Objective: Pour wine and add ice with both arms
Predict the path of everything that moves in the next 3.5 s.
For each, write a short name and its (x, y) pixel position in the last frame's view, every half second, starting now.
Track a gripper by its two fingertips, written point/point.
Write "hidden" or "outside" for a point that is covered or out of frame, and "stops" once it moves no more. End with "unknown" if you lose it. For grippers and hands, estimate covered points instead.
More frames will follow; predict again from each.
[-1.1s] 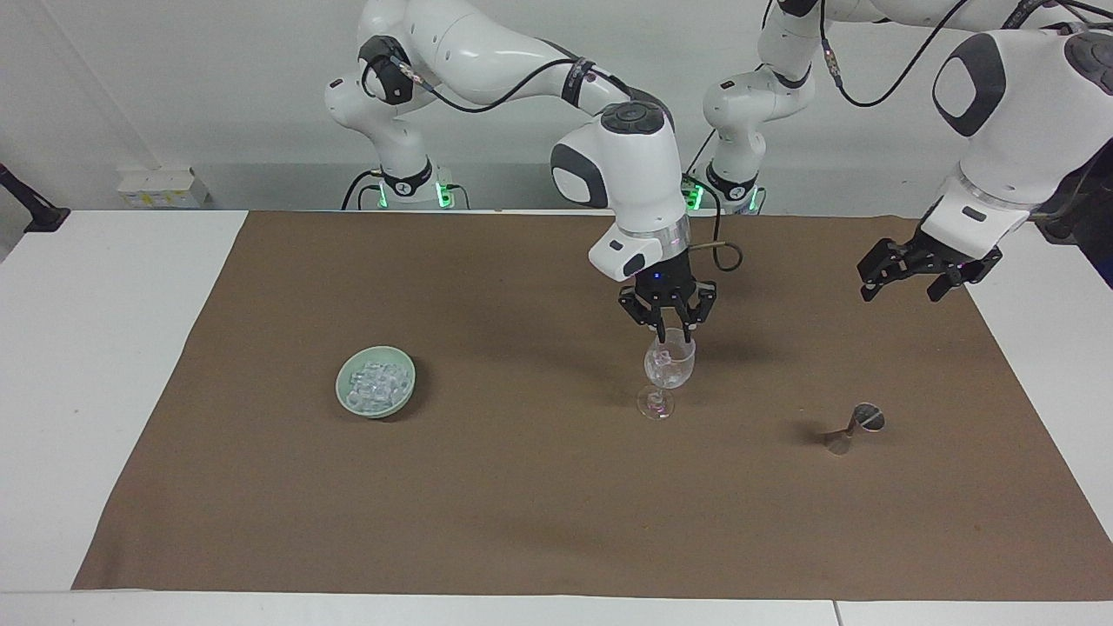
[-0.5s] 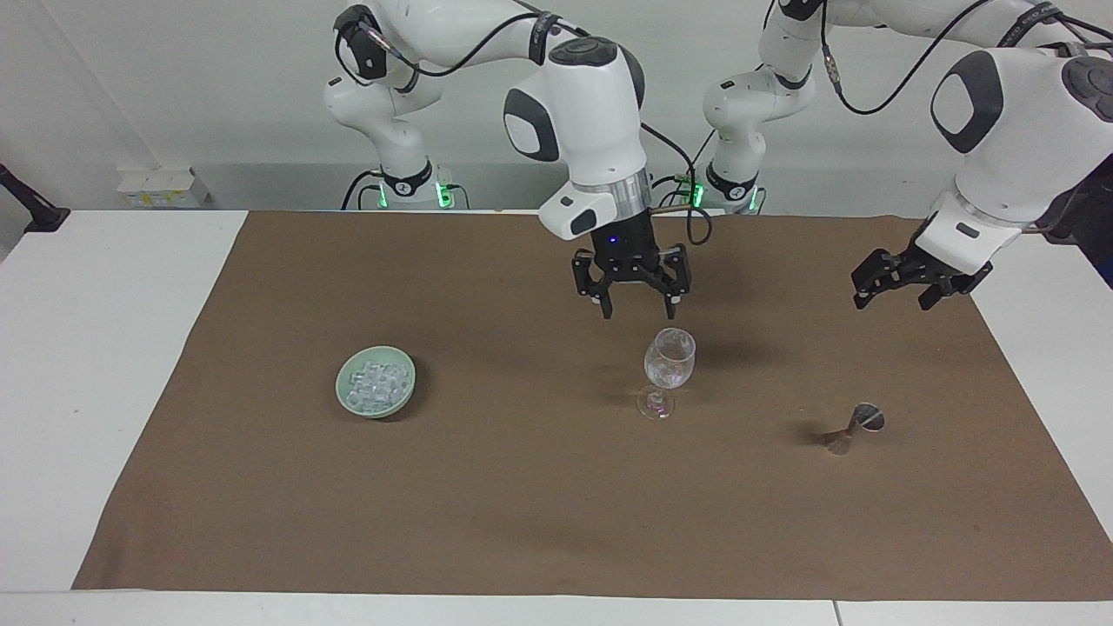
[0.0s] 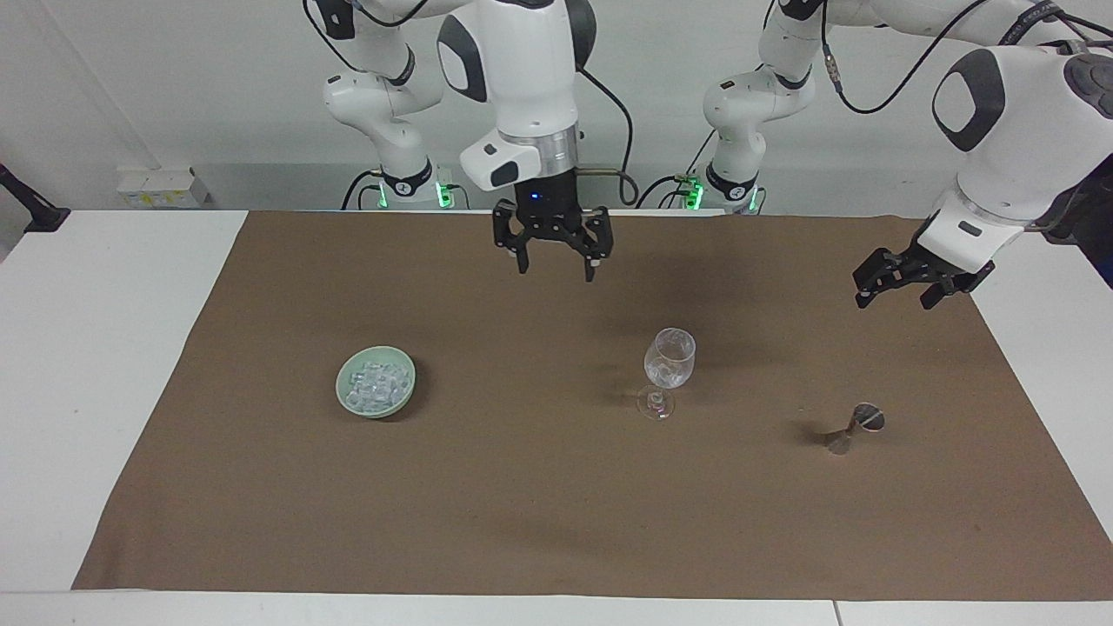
robot's left gripper: (863, 303)/(922, 304) (865, 301)/(925, 302) (867, 301)/(927, 302) (872, 302)/(933, 301) (874, 302)/(936, 300) (876, 299)/(938, 298) (877, 299)/(940, 298) (883, 273)/(947, 271)
robot's right gripper: (533, 273)/(594, 280) (378, 243)/(439, 251) (301, 217)/(364, 226) (303, 216)/(366, 223) (296, 218)/(360, 223) stops

